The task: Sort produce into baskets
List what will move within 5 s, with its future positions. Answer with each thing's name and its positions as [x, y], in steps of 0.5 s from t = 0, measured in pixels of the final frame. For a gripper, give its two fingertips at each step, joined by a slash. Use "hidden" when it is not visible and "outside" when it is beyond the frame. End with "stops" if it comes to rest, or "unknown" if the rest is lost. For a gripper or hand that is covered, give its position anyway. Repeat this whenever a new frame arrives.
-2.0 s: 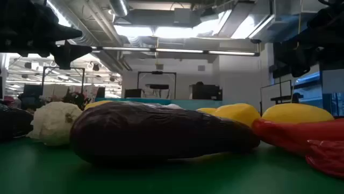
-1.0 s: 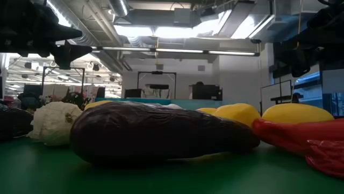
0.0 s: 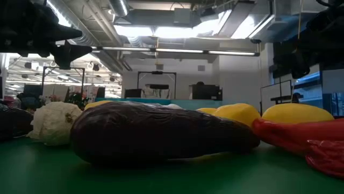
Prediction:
robot's left gripper: [92, 50]/[82, 35] [92, 50]/[82, 35] [93, 47]/[86, 30] outside outside outside [119, 3]/outside [117, 11]/outside [115, 21]/[123, 11] [114, 26]/[121, 15] [113, 27]/[120, 16]
robot's right gripper: [294, 39]/[276, 56] [289, 40]/[275, 58] [272, 43]/[269, 60] [271, 37]/[269, 58] [270, 39]/[270, 60] [270, 43]/[270, 63] stops

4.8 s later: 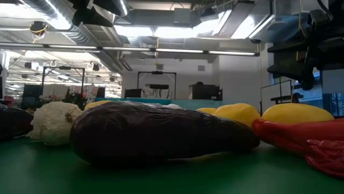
robot's left gripper: [114, 26]/[122, 15] [111, 29]/[118, 20] [105, 37]/[111, 30] [104, 38]/[110, 31] [104, 38]/[110, 31] [104, 38]/[110, 31] [104, 38]/[110, 31] [106, 36]/[112, 28] [105, 37]/[113, 28] outside [124, 20]/outside
robot's right gripper: [270, 44]/[270, 64] [270, 44]/[270, 64] [270, 44]/[270, 64] [270, 44]/[270, 64] [270, 44]/[270, 64] [270, 44]/[270, 64] [270, 44]/[270, 64] [269, 45]/[270, 65] [270, 46]/[270, 65] outside [271, 97]/[260, 99]

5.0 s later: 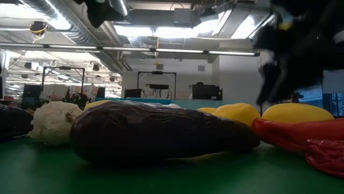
robot's left gripper: [124, 20]/outside [125, 27]/[118, 7] [125, 27]/[119, 9] [129, 27]/[124, 9] [137, 46]/[133, 30] [134, 66]/[129, 56] [137, 80]/[128, 76] [142, 107]/[131, 113] [146, 106]/[137, 111] [141, 117]/[130, 126] [137, 122]/[129, 130]
robot's right gripper: [271, 97]/[260, 99] [285, 124]/[269, 122] [306, 126]/[286, 124] [298, 124]/[280, 121] [289, 120]/[273, 118] [284, 117]/[270, 117] [276, 115]/[265, 114] [275, 115]/[265, 114] [268, 111]/[259, 111] stops

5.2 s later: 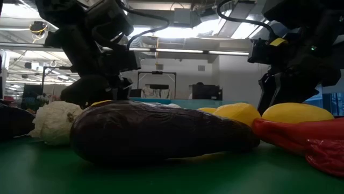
small tan produce piece: hidden hidden [155, 67] [149, 47] [143, 60] hidden hidden hidden hidden hidden hidden
robot's left gripper: [134, 124]/[126, 132] [131, 126]/[127, 130] [154, 98]/[153, 99] [153, 39]/[156, 37] [145, 69]/[149, 68] [151, 83]/[155, 83] [171, 56]/[169, 52] [185, 80]/[179, 80] [187, 102]/[179, 105] [185, 114]/[177, 119] [182, 125]/[175, 129]
robot's right gripper: [267, 111]/[259, 111] [267, 111]/[259, 111] [267, 111]/[259, 111] [264, 109]/[257, 109] [259, 106]/[253, 107] [258, 105]/[253, 106] [254, 102]/[249, 104] stops

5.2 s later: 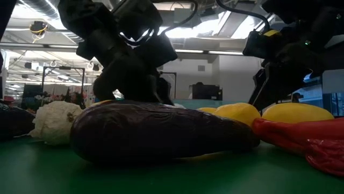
robot's left gripper: [181, 125]/[174, 128] [182, 124]/[178, 125] [179, 77]/[177, 74] [156, 51]/[159, 50] [144, 81]/[148, 82] [155, 74]/[157, 73] [173, 66]/[181, 64] [185, 72]/[199, 72] [172, 90]/[188, 92] [175, 96]/[192, 98] [175, 107]/[192, 110]
robot's right gripper: [253, 100]/[248, 103] [253, 100]/[248, 103] [249, 99]/[246, 101] [245, 97]/[243, 99] [242, 94]/[241, 97] stops

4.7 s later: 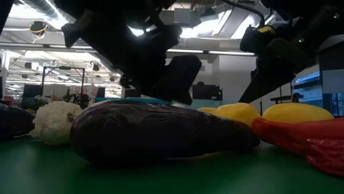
pale garlic bulb: [176, 113] hidden hidden hidden [177, 69] [162, 64] hidden hidden hidden hidden hidden
robot's left gripper: [174, 101]/[191, 103] [173, 113]/[190, 117] [175, 116]/[188, 120] [176, 109]/[187, 111] [173, 59]/[183, 58] [161, 59]/[168, 60] [152, 93]/[158, 94] [154, 99]/[160, 102] [167, 65]/[171, 64] [150, 44]/[136, 26] [108, 53]/[79, 34]

